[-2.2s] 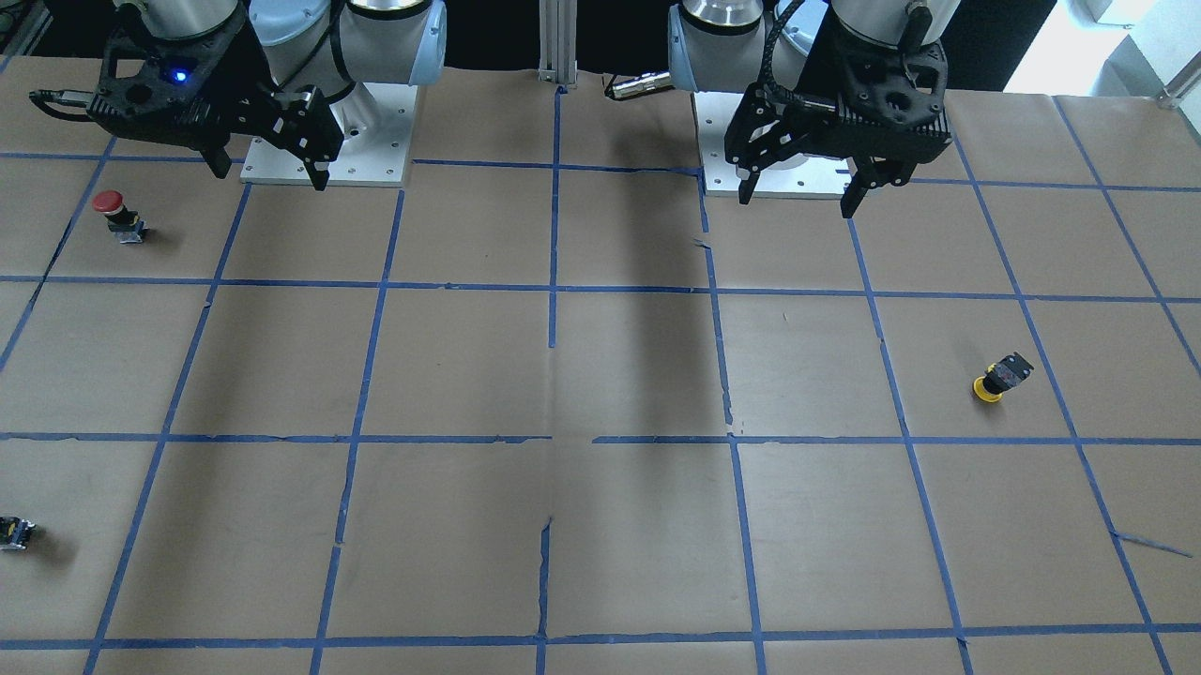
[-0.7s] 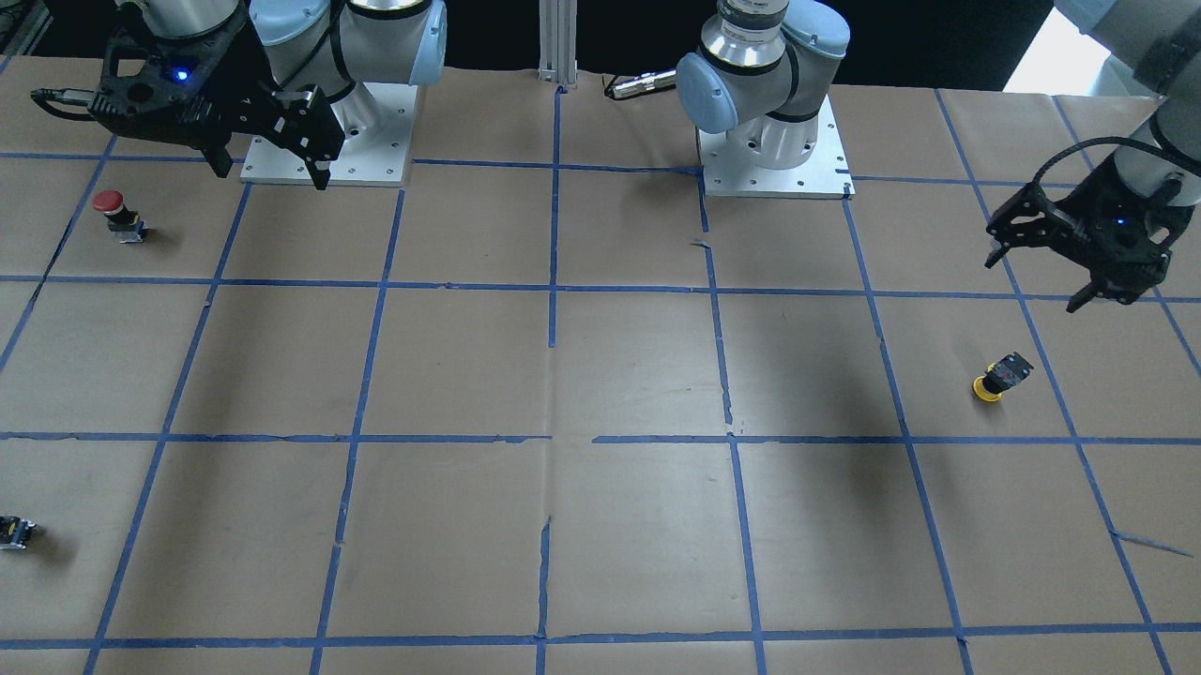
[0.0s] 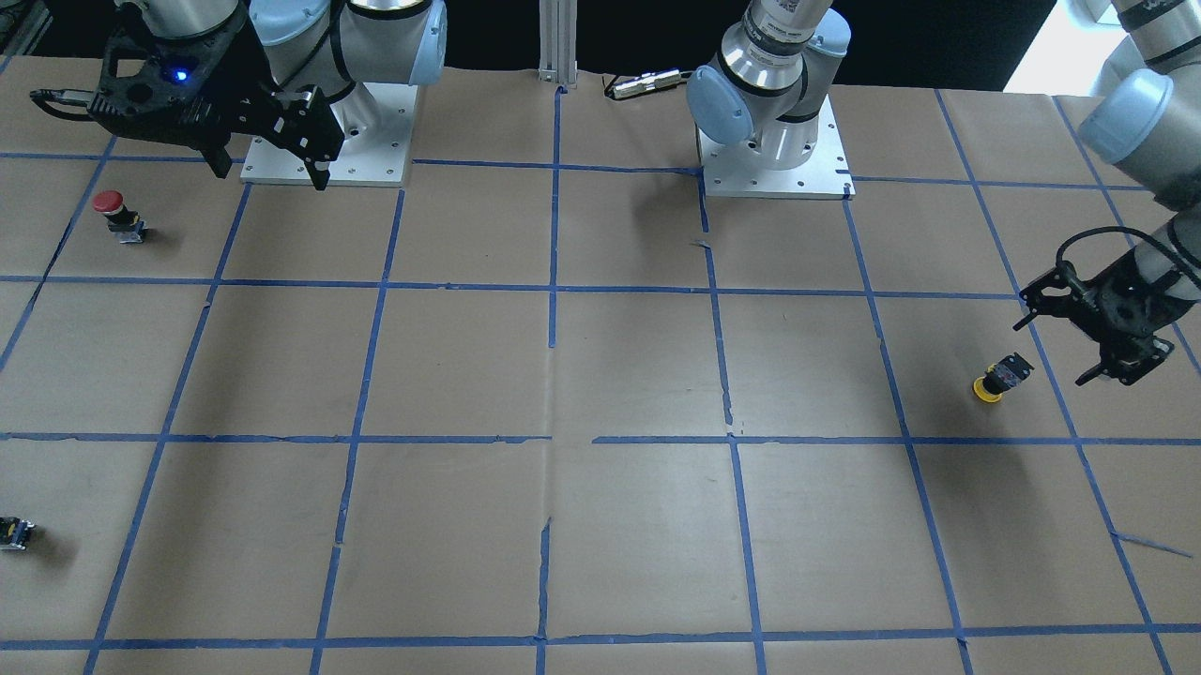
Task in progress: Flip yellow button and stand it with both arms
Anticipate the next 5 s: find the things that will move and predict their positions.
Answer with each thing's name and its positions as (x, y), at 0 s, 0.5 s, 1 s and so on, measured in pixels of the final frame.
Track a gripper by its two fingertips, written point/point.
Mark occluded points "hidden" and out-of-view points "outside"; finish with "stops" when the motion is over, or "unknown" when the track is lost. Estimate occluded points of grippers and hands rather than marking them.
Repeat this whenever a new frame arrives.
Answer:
yellow push button: (1002, 377) (1002, 377) (1002, 377) (1002, 377) (1002, 377) (914, 329) (814, 275) (707, 199) (600, 121) (542, 79) (534, 72)
robot's left gripper: (1071, 381)/(1014, 332) (1045, 392)/(990, 345) (1030, 401)/(980, 355) (1031, 397)/(988, 359) (1018, 386)/(995, 366) (975, 351)/(953, 328) (837, 289)/(817, 261) (683, 218)/(666, 185) (578, 111)/(563, 72) (552, 83)/(538, 43) (543, 81)/(529, 37)
robot's right gripper: (320, 183)/(229, 171) (320, 183)/(229, 171) (320, 183)/(229, 171) (321, 182)/(230, 172) (326, 182)/(236, 171) (325, 184)/(235, 172) (338, 193)/(256, 176) (368, 210)/(323, 182) (396, 180)/(385, 148) (413, 119)/(414, 92) (446, 94)/(448, 65)

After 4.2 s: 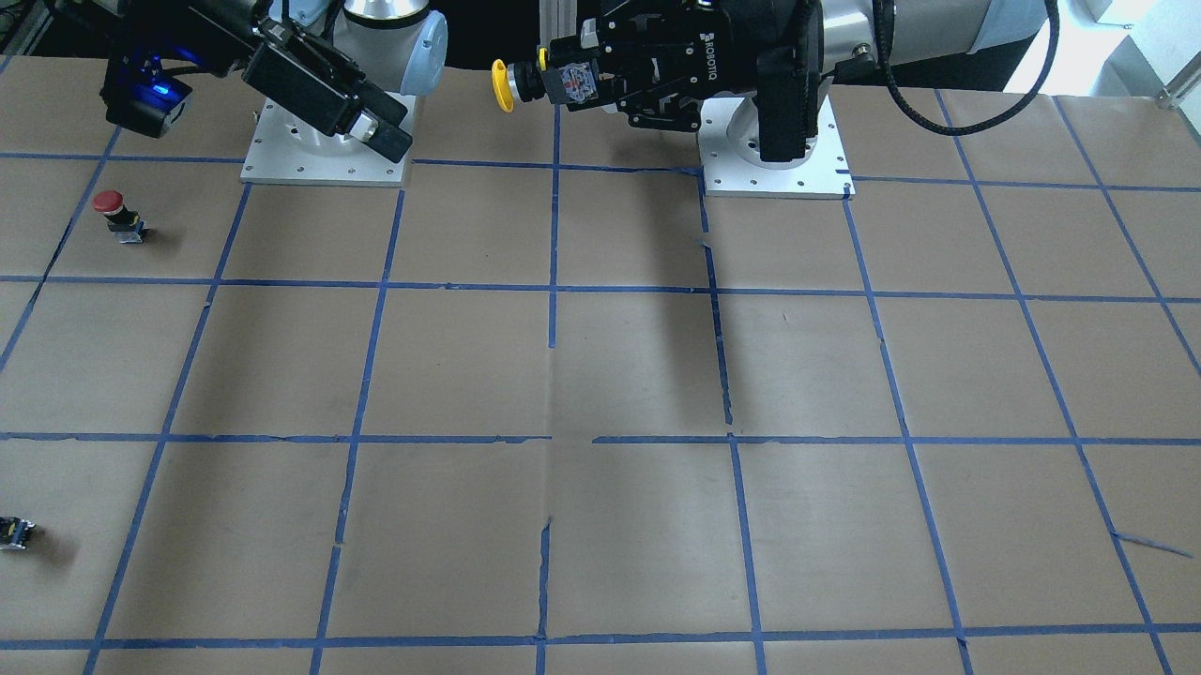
yellow push button: (546, 82) (538, 76) (530, 69) (524, 64) (524, 64) (524, 64) (496, 94) (452, 137) (345, 206) (239, 274) (140, 323)
robot's left gripper: (563, 94)/(549, 54) (544, 79)/(531, 37) (542, 80)/(528, 35) (541, 77)/(527, 32) (541, 77)/(527, 31) (540, 78)/(526, 31) (560, 101)/(531, 3) (592, 138)/(549, 49) (673, 208)/(609, 150) (797, 242)/(715, 214) (868, 232)/(779, 224)
robot's right gripper: (405, 152)/(402, 122) (425, 100)/(430, 73) (460, 94)/(461, 62) (469, 84)/(473, 49) (479, 83)/(482, 55) (487, 78)/(489, 62) (485, 81)/(487, 65) (419, 151)/(419, 136) (312, 242)/(300, 232) (235, 280)/(203, 283) (153, 323)/(114, 336)

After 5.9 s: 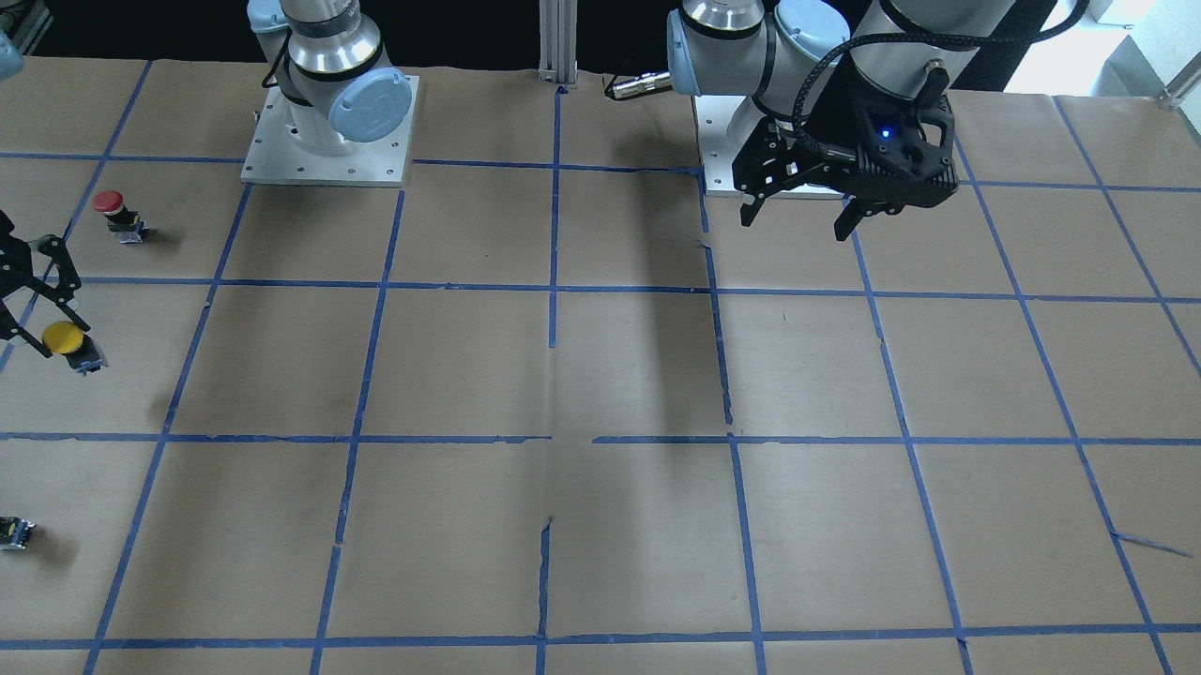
robot's left gripper: (833, 234)/(748, 220) (847, 229)/(759, 215) (851, 222)/(763, 209) (851, 218)/(762, 205) (868, 220)/(777, 212) (864, 223)/(776, 215) (866, 220)/(779, 215) (862, 226)/(776, 220) (870, 228)/(781, 221) stops
robot's right gripper: (86, 330)/(53, 353) (72, 347)/(42, 370) (80, 350)/(52, 374) (83, 344)/(54, 370) (66, 317)/outside (45, 293)/outside (95, 261)/(5, 294) (198, 238)/(111, 242) (285, 197)/(194, 186) (306, 183)/(216, 172) (314, 179)/(223, 170)

